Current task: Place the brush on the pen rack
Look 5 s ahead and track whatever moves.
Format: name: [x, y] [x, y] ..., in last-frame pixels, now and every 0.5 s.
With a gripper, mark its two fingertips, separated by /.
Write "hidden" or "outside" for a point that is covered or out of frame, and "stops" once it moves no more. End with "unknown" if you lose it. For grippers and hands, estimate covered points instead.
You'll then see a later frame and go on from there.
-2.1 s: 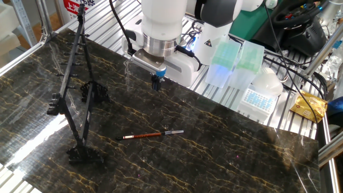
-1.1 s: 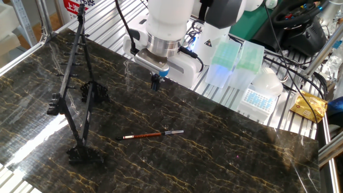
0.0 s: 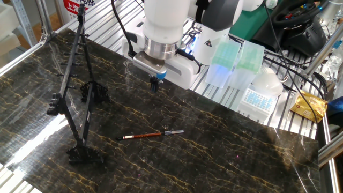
gripper: [155, 90]/[155, 90] [153, 94]/[153, 94] [151, 97]/[151, 97] [150, 100]/[150, 100] [151, 99]/[151, 99] [151, 99]/[151, 99] [151, 99]/[151, 99] [151, 105]/[151, 105] [148, 112]/[148, 112] [148, 115]/[148, 115] [151, 117]/[151, 117]

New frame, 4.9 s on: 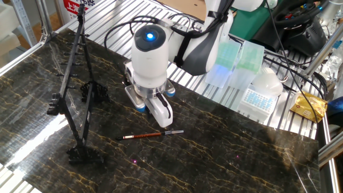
gripper: [151, 117]/[151, 117] [151, 119]/[151, 119] [151, 122]/[151, 122] [151, 122]/[151, 122] [152, 124]/[152, 124] [152, 125]/[152, 125] stops

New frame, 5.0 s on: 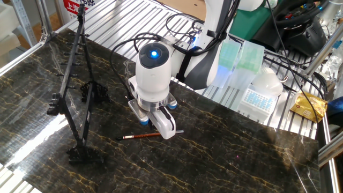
gripper: [152, 128]/[152, 128] [152, 129]/[152, 129] [152, 129]/[152, 129] [152, 130]/[152, 130] [151, 131]/[151, 131] [150, 132]/[150, 132] [149, 135]/[149, 135] [149, 135]/[149, 135] [149, 135]/[149, 135] [149, 135]/[149, 135] [144, 125]/[150, 145]

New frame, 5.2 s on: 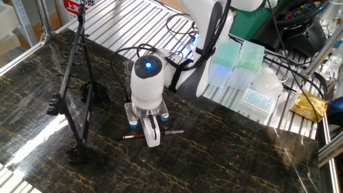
red-brown calligraphy brush: [150, 135] [150, 135] [150, 135] [150, 135] [150, 135] [150, 134] [150, 133] [149, 133] [148, 130] [147, 127] [145, 120]
gripper: [143, 124]/[149, 144] [143, 125]/[149, 145] [143, 125]/[149, 145] [143, 126]/[149, 145] [143, 126]/[149, 145] [143, 126]/[149, 145] [143, 126]/[149, 145] [145, 135]/[146, 135] [144, 133]/[145, 134] [142, 130]/[143, 130] [140, 123]/[140, 124]

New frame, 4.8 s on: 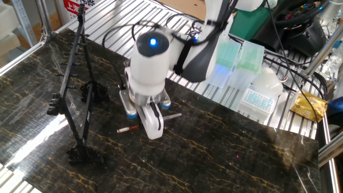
red-brown calligraphy brush: [146, 124] [144, 115] [144, 111] [144, 110] [145, 99] [147, 84] [149, 68] [147, 65] [145, 62] [142, 63] [139, 68]
gripper: [141, 126]/[142, 127] [139, 115]/[139, 116] [140, 113]/[140, 114] [139, 113]/[139, 114] [140, 106]/[140, 107] [143, 81]/[143, 81] [144, 68]/[144, 69] [145, 65]/[146, 66] [141, 63]/[141, 64] [138, 65]/[138, 66] [135, 69]/[135, 70]

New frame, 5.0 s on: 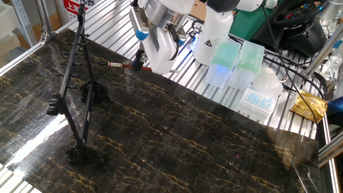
red-brown calligraphy brush: [139, 68] [133, 69] [131, 71] [131, 72] [130, 71] [129, 70] [128, 69] [128, 69] [126, 69] [123, 69] [122, 69]
gripper: [135, 69]/[135, 70] [130, 70]/[130, 71] [128, 72]/[128, 73] [128, 74]/[128, 74] [126, 72]/[127, 73] [128, 72]/[128, 72] [127, 70]/[128, 70] [124, 70]/[125, 71] [122, 70]/[122, 71] [120, 70]/[120, 71] [119, 71]/[119, 72]

